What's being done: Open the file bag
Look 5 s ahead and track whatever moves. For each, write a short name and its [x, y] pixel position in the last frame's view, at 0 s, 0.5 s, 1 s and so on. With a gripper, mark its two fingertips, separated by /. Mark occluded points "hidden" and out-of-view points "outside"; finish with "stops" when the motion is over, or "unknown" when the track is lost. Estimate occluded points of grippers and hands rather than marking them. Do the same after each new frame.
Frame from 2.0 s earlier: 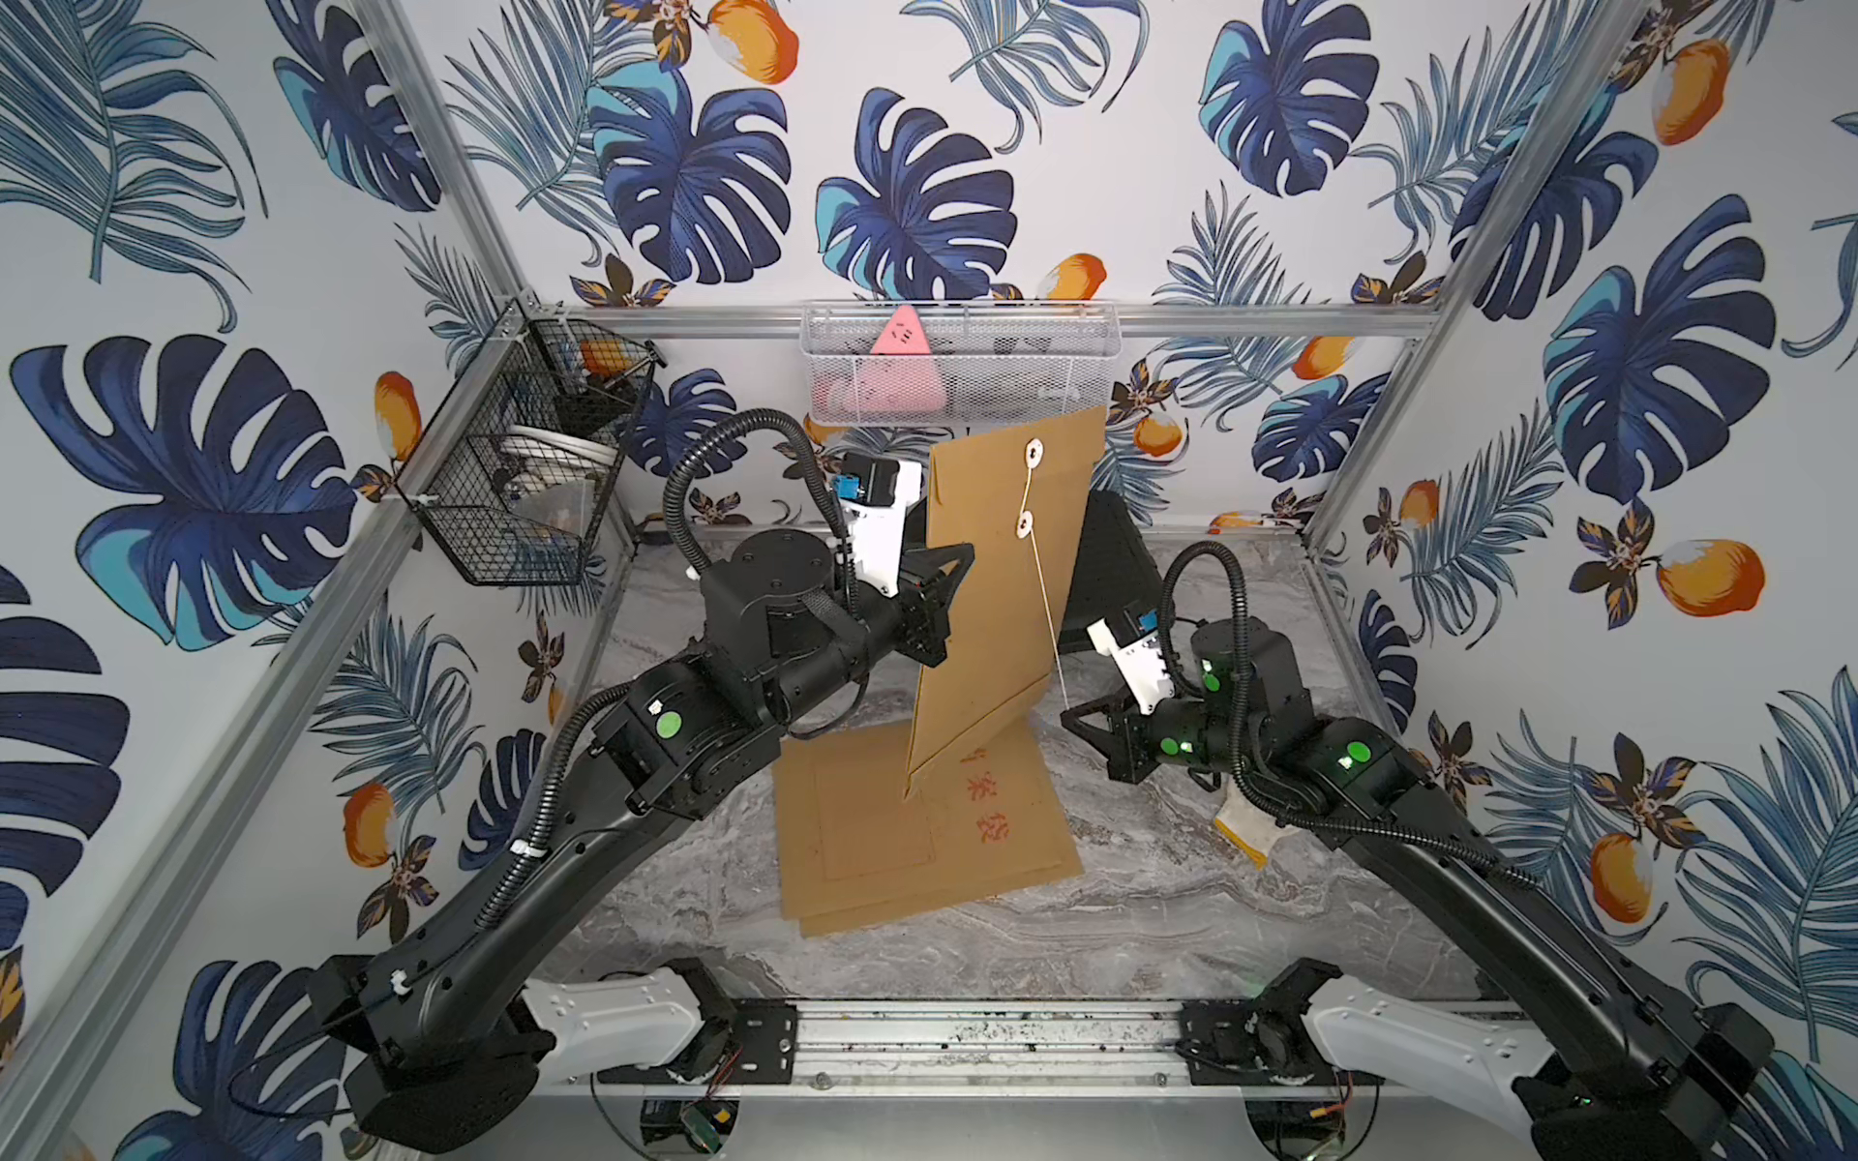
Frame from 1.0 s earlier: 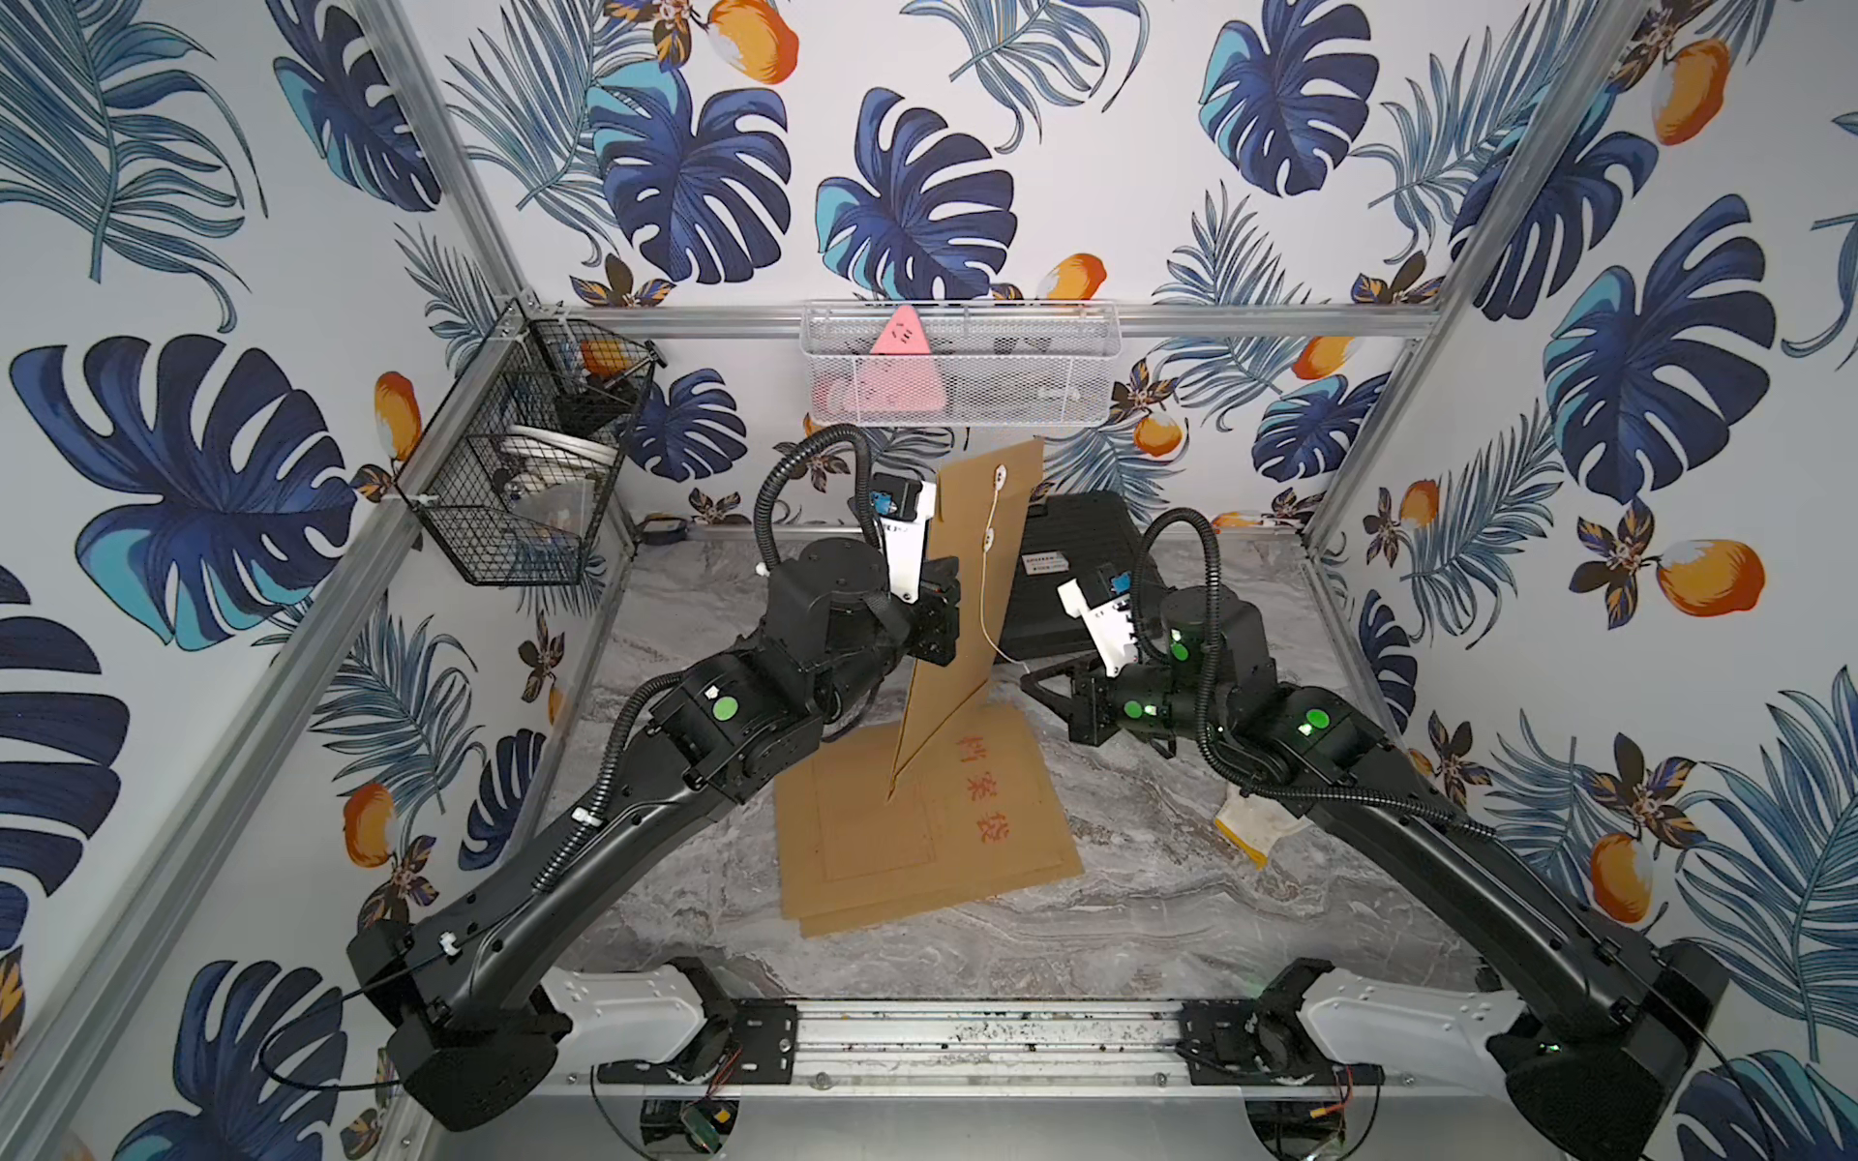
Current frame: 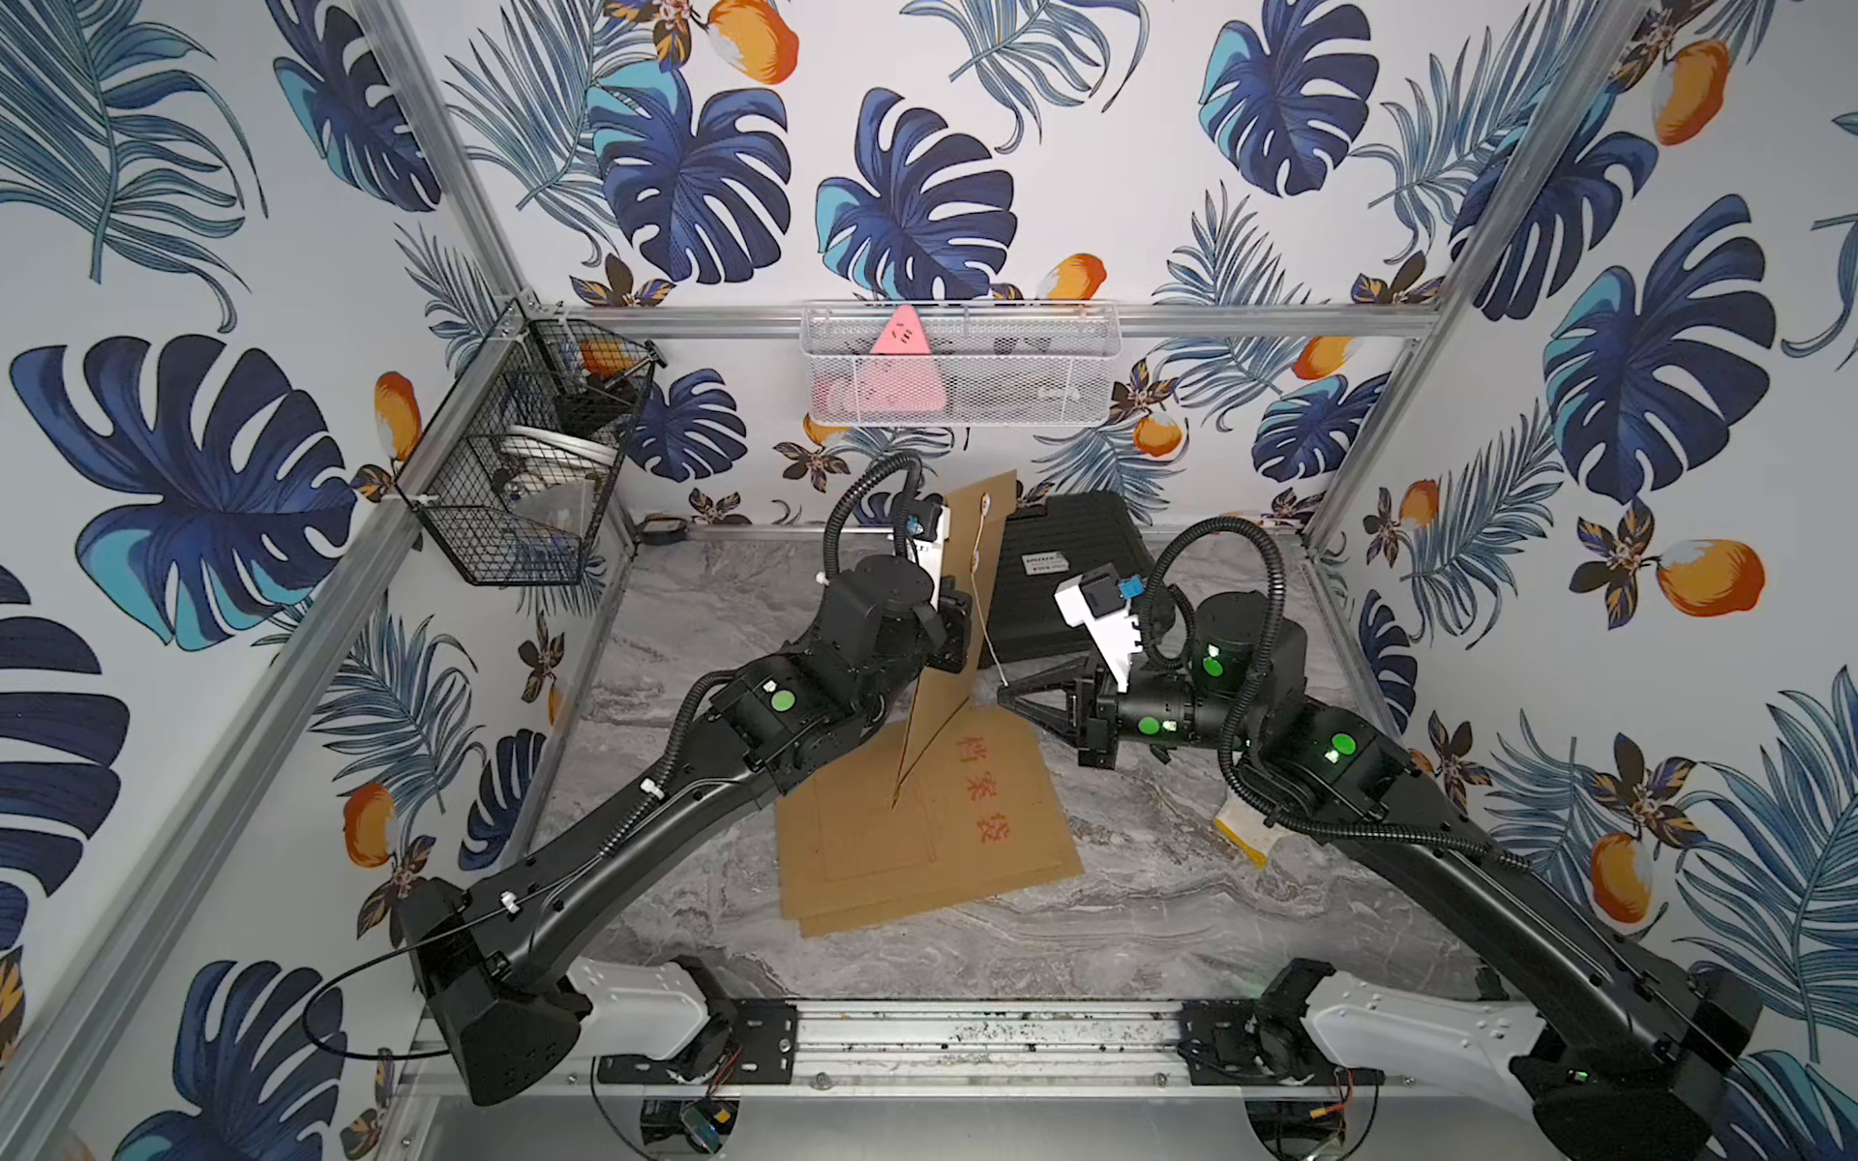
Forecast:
brown paper file bag: [946, 627] [938, 644] [930, 661] [925, 682] [923, 703] [939, 725] [970, 741] [1000, 735] [990, 666] [979, 597] [974, 574]
robot's left gripper: [948, 581]/[952, 582] [946, 594]/[949, 595] [942, 608]/[945, 609] [926, 635]/[929, 637] [932, 661]/[935, 663] [957, 678]/[960, 680] [984, 705]/[986, 708] [984, 688]/[986, 691] [914, 566]/[915, 567] [893, 512]/[894, 514] [893, 529]/[894, 532]
robot's right gripper: [999, 697]/[999, 696] [1006, 697]/[1006, 696] [1025, 665]/[1026, 664] [1119, 577]/[1121, 576] [1142, 480]/[1144, 479] [1170, 406]/[1172, 406] [1091, 483]/[1094, 482] [1133, 476]/[1203, 493] [1188, 506]/[1247, 533] [1128, 531]/[1152, 524] [1114, 511]/[1108, 493]

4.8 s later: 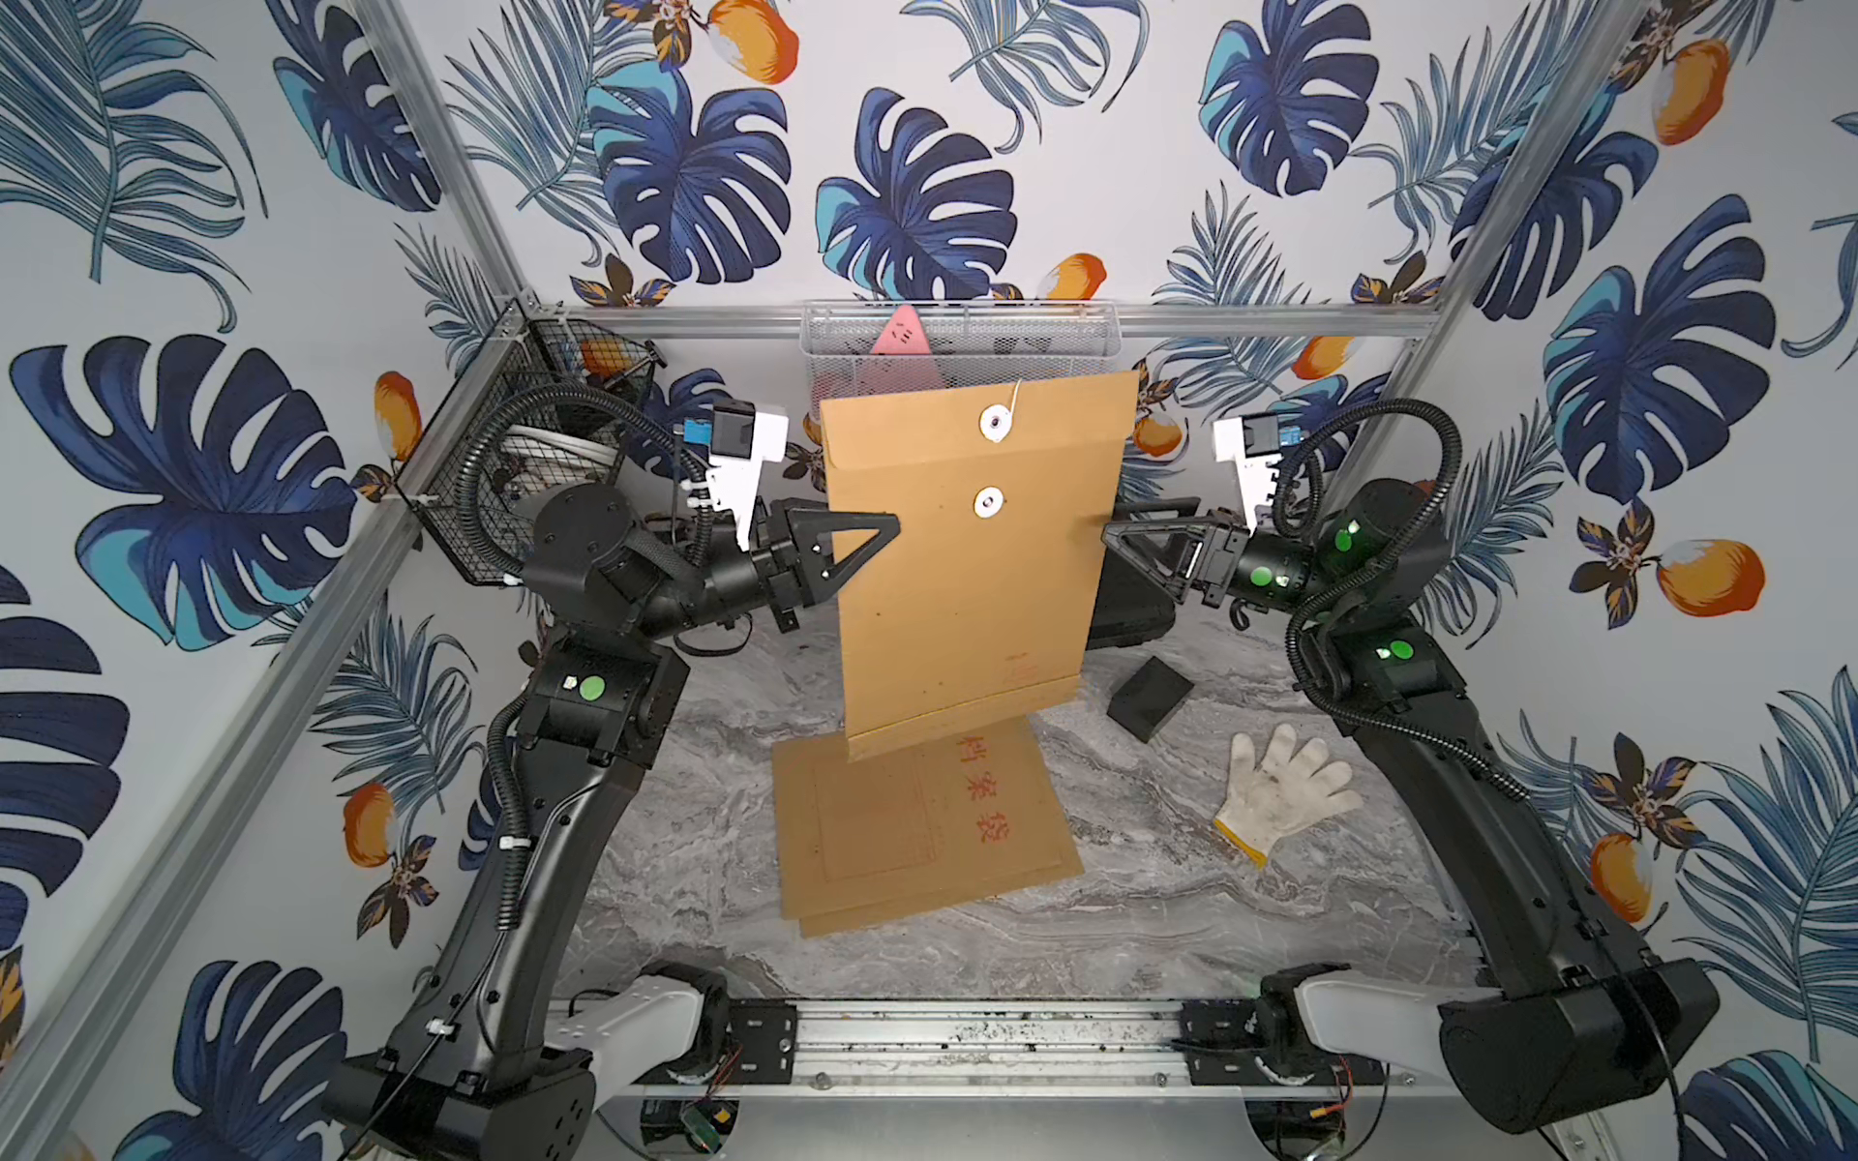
brown paper file bag: [972, 566] [978, 586] [979, 603] [967, 615] [970, 614] [979, 615] [1011, 625] [1043, 635] [1082, 631] [1087, 633] [1044, 653]
brown paper file bag: [917, 813] [917, 813] [917, 813] [917, 813] [917, 813] [917, 813] [917, 813] [917, 813] [917, 813] [975, 809] [1023, 802]
brown paper file bag: [929, 830] [929, 830] [929, 830] [929, 830] [929, 830] [929, 830] [929, 830] [929, 830] [929, 830] [985, 824] [1031, 814]
robot's left gripper: [894, 522]/[895, 523] [890, 537]/[891, 539] [891, 557]/[892, 559] [893, 570]/[894, 572] [893, 576]/[894, 578] [890, 574]/[891, 576] [802, 643]/[868, 640] [752, 800]/[821, 767] [764, 840]/[827, 806] [822, 826]/[884, 804] [934, 827]/[999, 819]
robot's right gripper: [1106, 528]/[1109, 511] [1121, 482]/[1106, 465] [1121, 462]/[1103, 433] [1109, 470]/[1100, 439] [1107, 479]/[1098, 461] [1101, 478]/[1100, 476] [1122, 509]/[1123, 508] [1144, 531]/[1145, 530] [1149, 547]/[1150, 546] [1154, 549]/[1154, 549] [1183, 544]/[1184, 544]

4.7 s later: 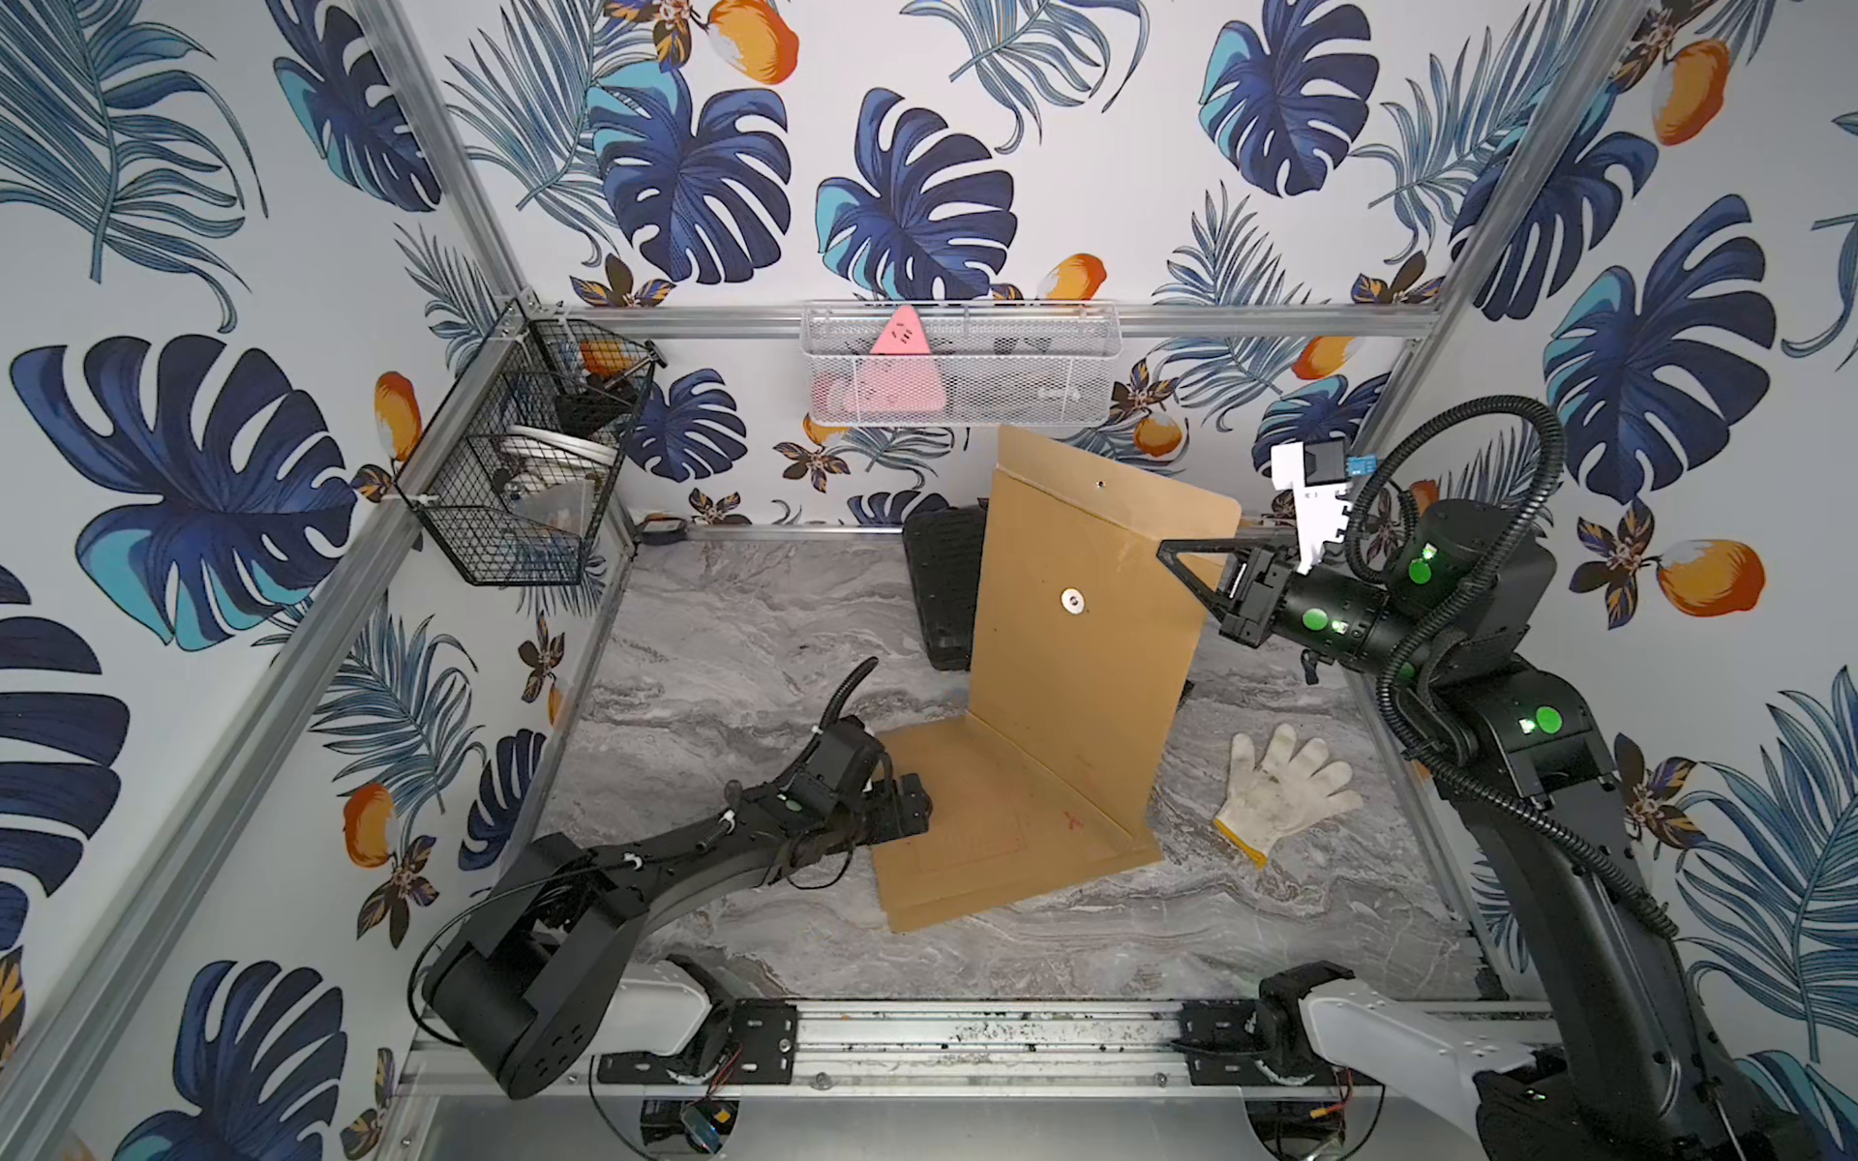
brown paper file bag: [1086, 636] [1016, 665] [946, 694] [844, 767] [775, 812] stops
brown paper file bag: [1002, 807] [1037, 799] [1073, 791] [1080, 789] [1080, 789] [1080, 789] [1080, 789] [1080, 789] [1080, 789] [1081, 782] [1083, 775]
brown paper file bag: [1010, 821] [1045, 810] [1079, 798] stops
small black box: [1150, 697] hidden hidden [1199, 682] stops
robot's left gripper: [867, 829]/[931, 814] [934, 824]/[1001, 818] [741, 646]/[830, 626] [674, 615]/[779, 605] [728, 677]/[822, 674] [734, 702]/[826, 700] [807, 746]/[885, 753] [957, 771]/[1020, 791] [1005, 753]/[1064, 773] stops
robot's right gripper: [1161, 548]/[1162, 547] [1186, 543]/[1187, 543] [1006, 588]/[1007, 588] [880, 636]/[881, 636] [831, 680]/[832, 680] [814, 674]/[863, 684] [955, 696]/[1020, 704] [1106, 755]/[1169, 778] [1169, 774]/[1210, 830] [1186, 762]/[1202, 825] [1185, 765]/[1199, 828]

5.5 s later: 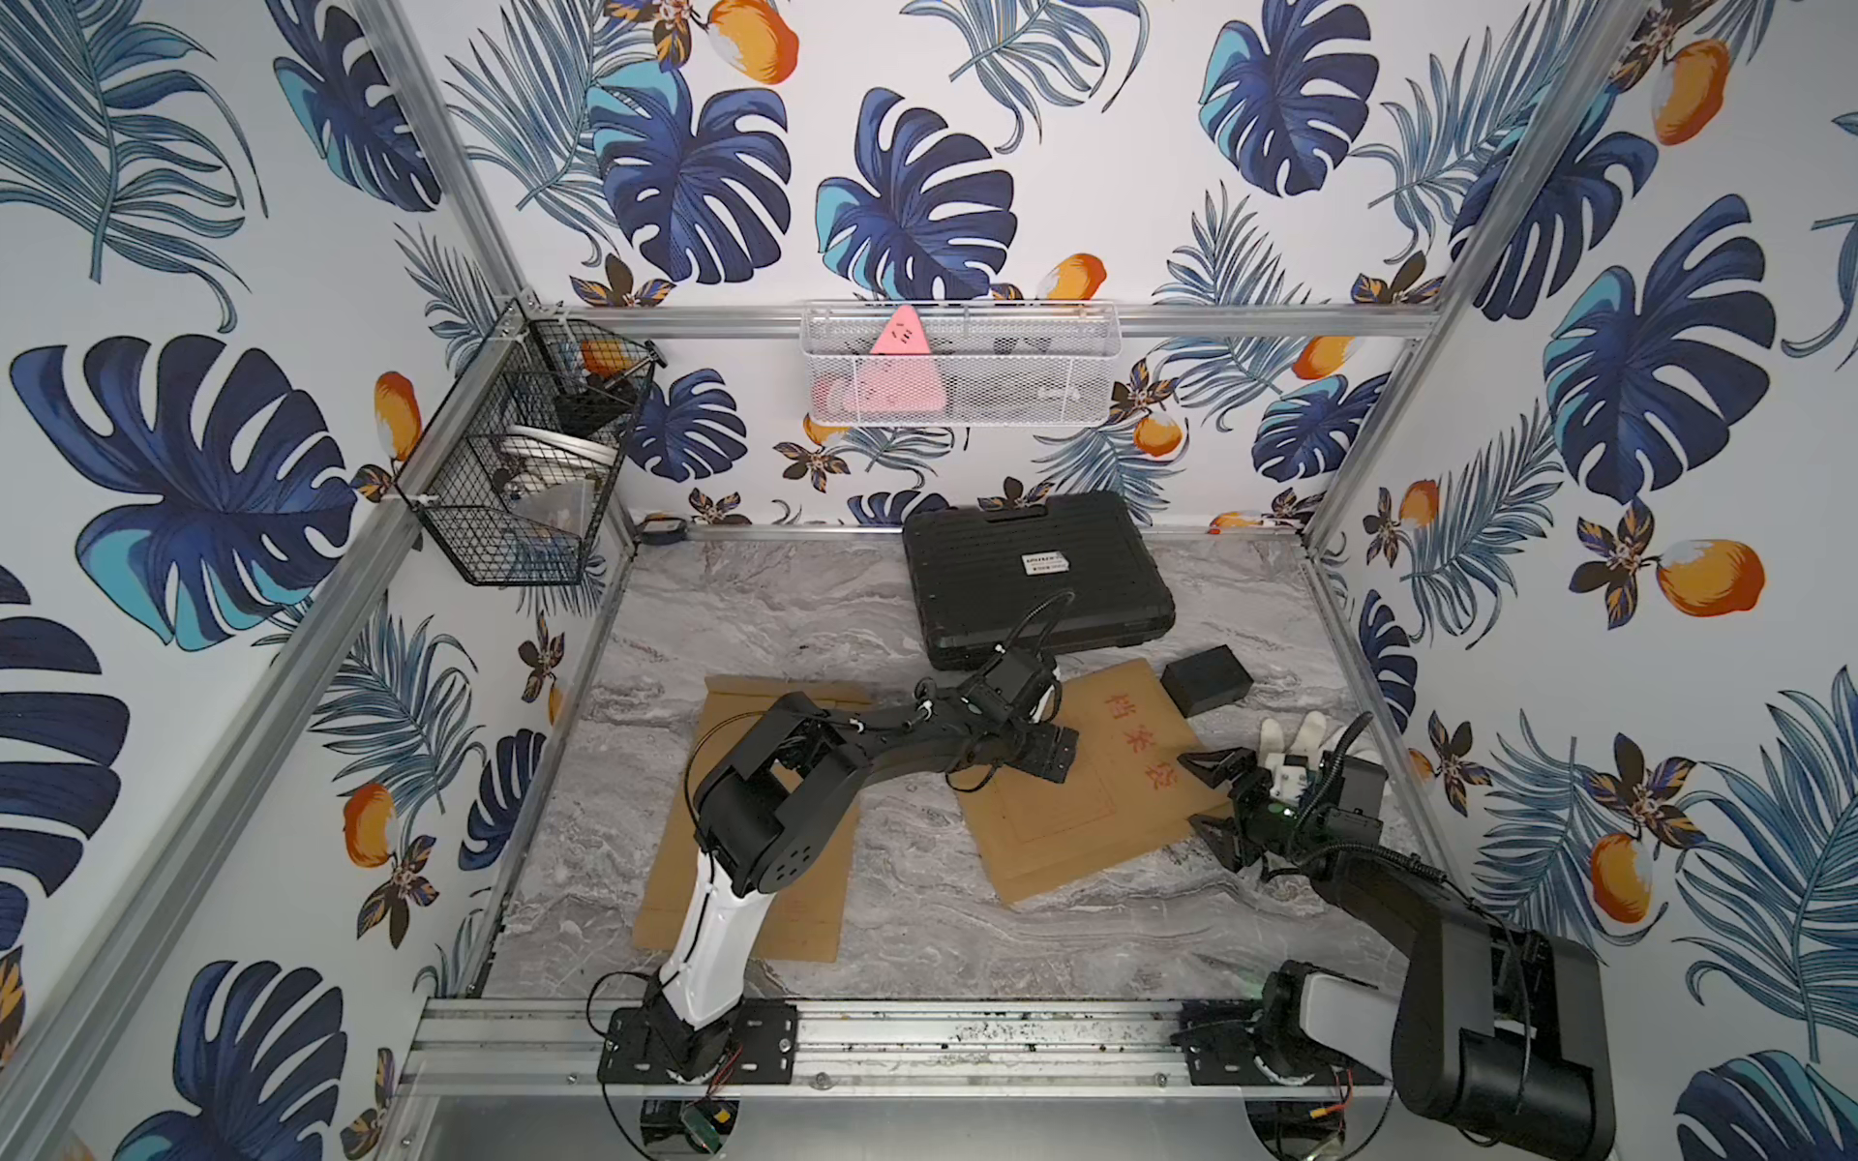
brown paper file bag: [1083, 772] [1080, 767] [1080, 764] [1069, 763] [1090, 736] [1087, 739] [1077, 739] [1050, 688] [1048, 623] [1059, 605] [1071, 609]
robot's left gripper: [1013, 741]/[1070, 761] [1013, 741]/[1070, 762] [1008, 745]/[1066, 765] [1007, 713]/[1074, 746] [1075, 789]/[1133, 851] [1087, 775]/[1111, 804] [1089, 772]/[1091, 774] [1033, 695]/[1036, 697] [999, 652]/[1002, 654] [980, 647]/[983, 649] [978, 660]/[981, 663]
robot's right gripper: [1180, 760]/[1191, 819] [1183, 757]/[1185, 795] [1185, 766]/[1186, 774] [1181, 753]/[1181, 754] [1187, 707]/[1188, 709] [1183, 717]/[1183, 718] [1183, 713]/[1183, 715] [1189, 634]/[1202, 683] [1156, 619]/[1177, 641] [1173, 591]/[1185, 597] [1200, 542]/[1181, 541]

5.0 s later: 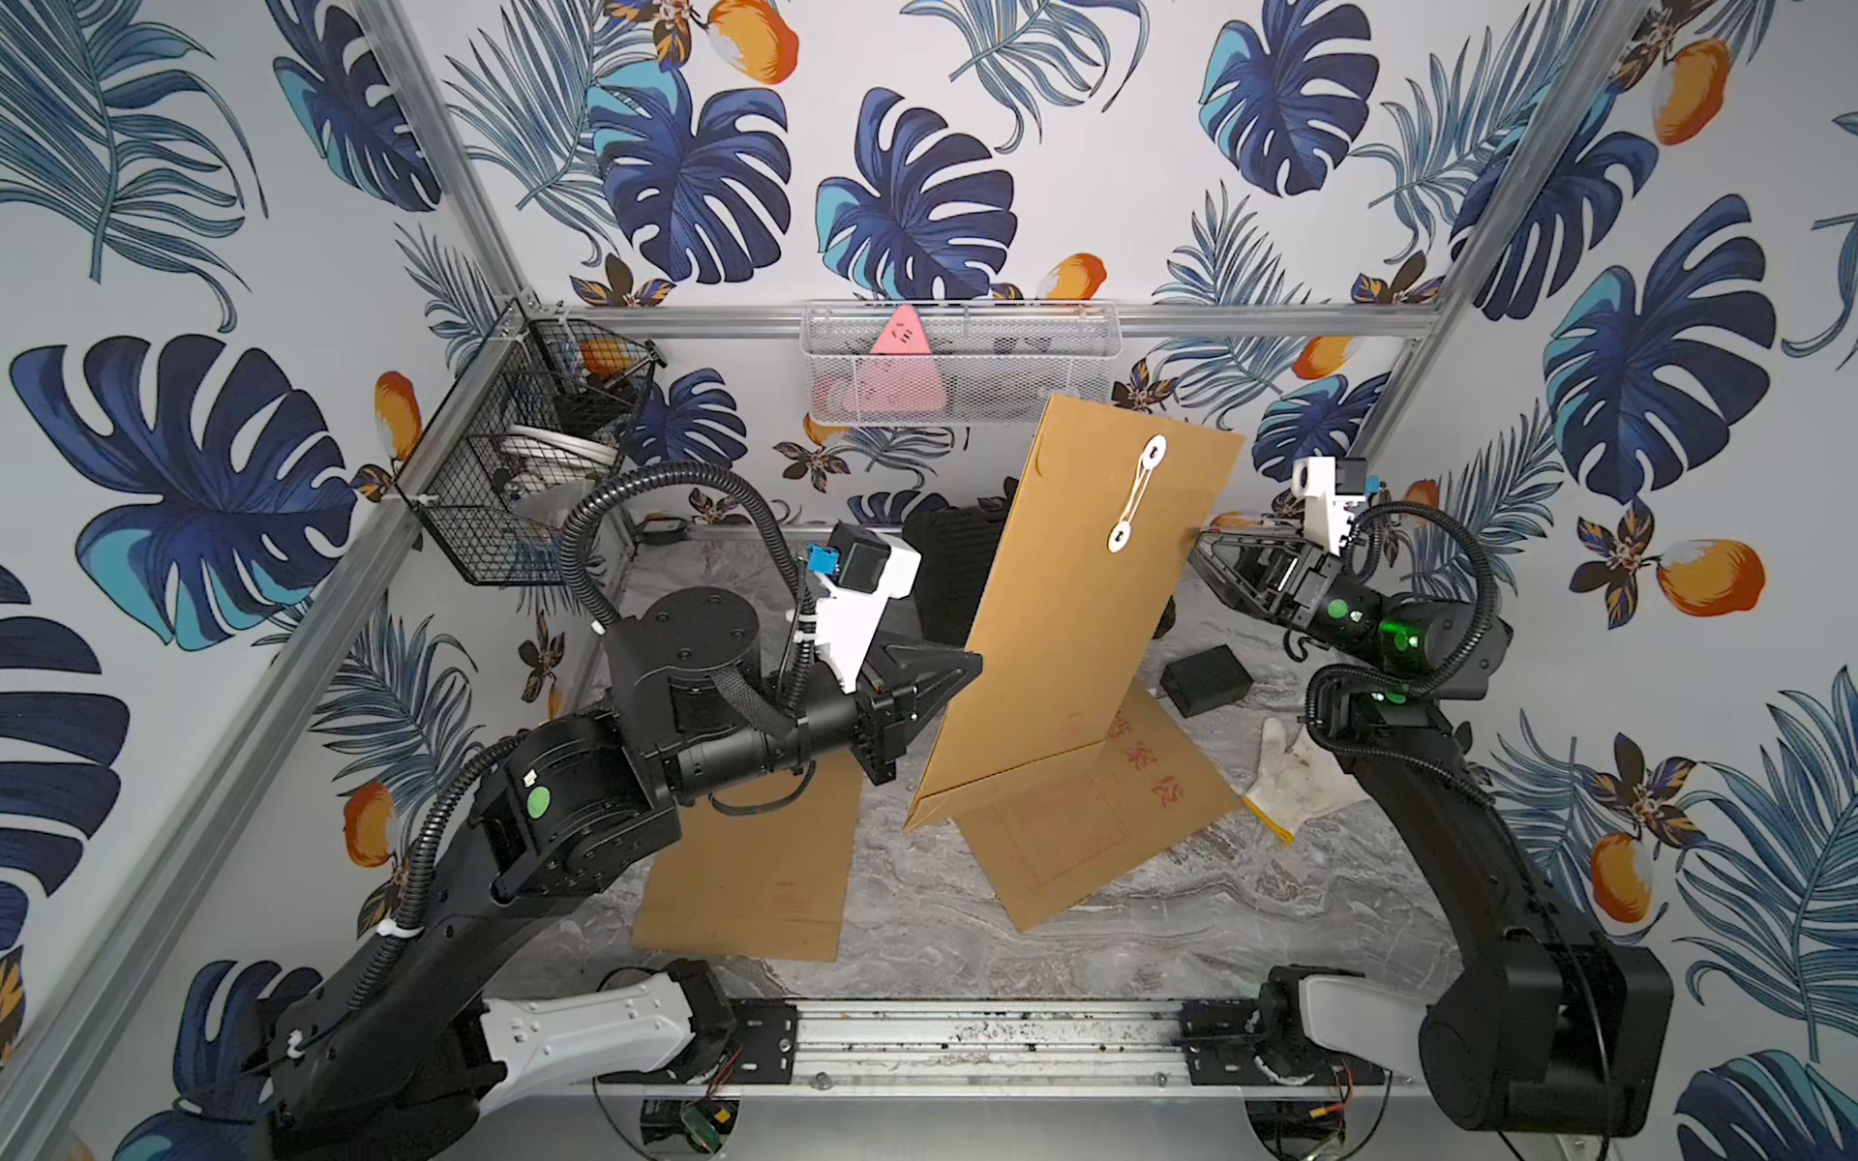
brown paper file bag: [1071, 610] [1089, 610] [1086, 621] [1098, 624] [1078, 673] [1077, 676] [1072, 682] [1014, 650] [988, 712] stops
robot's left gripper: [978, 661]/[981, 663] [985, 656]/[988, 659] [940, 611]/[999, 637] [928, 564]/[981, 579] [950, 563]/[978, 584] [975, 580]/[977, 592] [976, 577]/[976, 579] [955, 568]/[957, 569] [968, 636]/[971, 637] stops
robot's right gripper: [1201, 538]/[1181, 538] [1202, 543]/[1191, 542] [1195, 563]/[1194, 562] [1190, 599]/[1191, 598] [1179, 626]/[1179, 624] [1193, 619]/[1192, 618] [1186, 618]/[1186, 616] [1197, 590]/[1218, 581] [1066, 612]/[1097, 618] [1020, 620]/[1038, 629] [1021, 616]/[1029, 621]

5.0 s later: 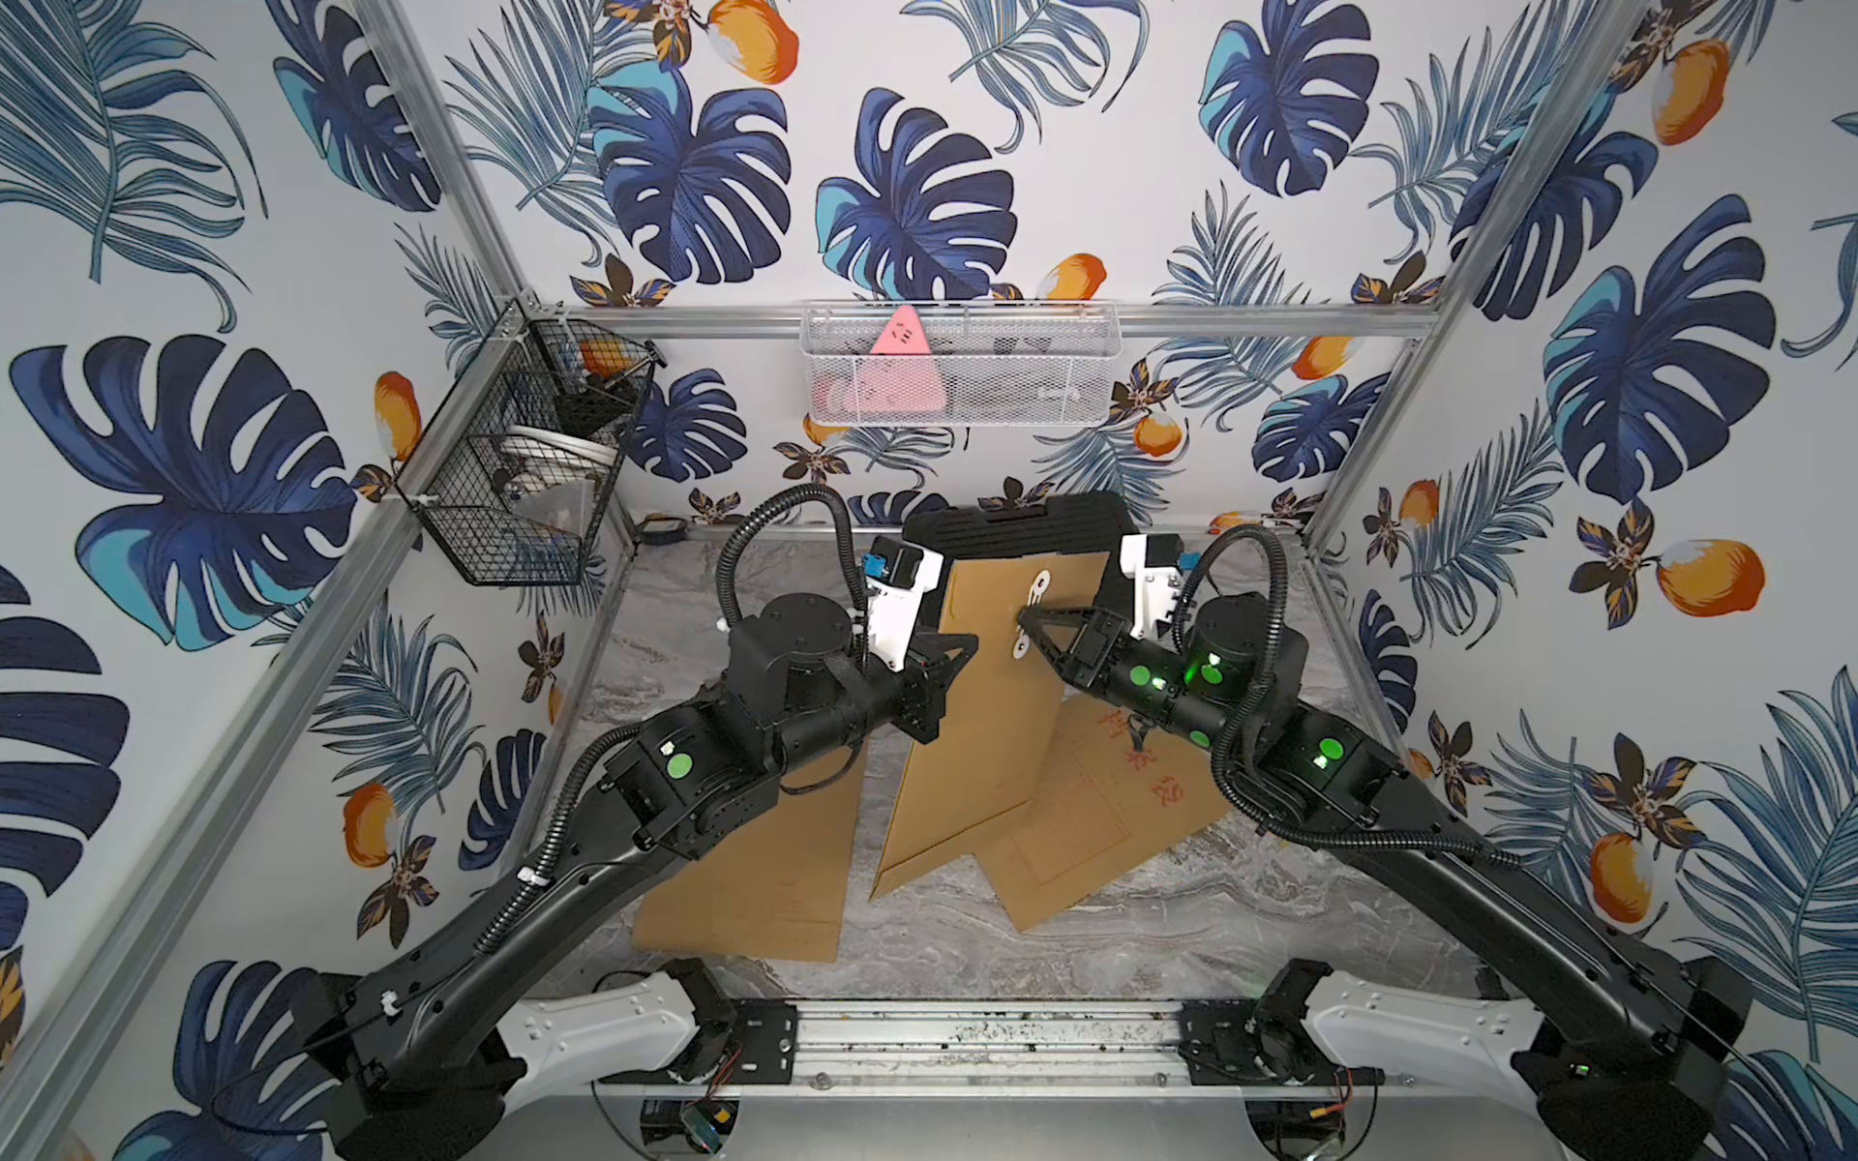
brown paper file bag: [984, 714] [981, 714] [982, 716] [982, 720] [960, 724] [942, 730] [934, 736] [934, 742] [957, 737] [977, 731] [987, 723]
robot's left gripper: [974, 642]/[977, 643] [978, 644]/[981, 645] [982, 648]/[985, 650] [977, 643]/[980, 645] [972, 651]/[975, 653] [969, 663]/[972, 665] [964, 674]/[967, 677] [955, 679]/[958, 682] [955, 661]/[958, 664] [959, 660]/[962, 662] [960, 647]/[963, 648]
robot's right gripper: [1021, 616]/[1028, 620] [1016, 617]/[1022, 621] [1015, 621]/[1015, 621] [1028, 619]/[1029, 619] [1040, 614]/[1041, 614] [1050, 614]/[1051, 614] [1071, 610]/[1073, 610] [1084, 612]/[1086, 612] [1069, 625]/[1071, 624] [1067, 629]/[1068, 629] [1063, 642]/[1064, 641]

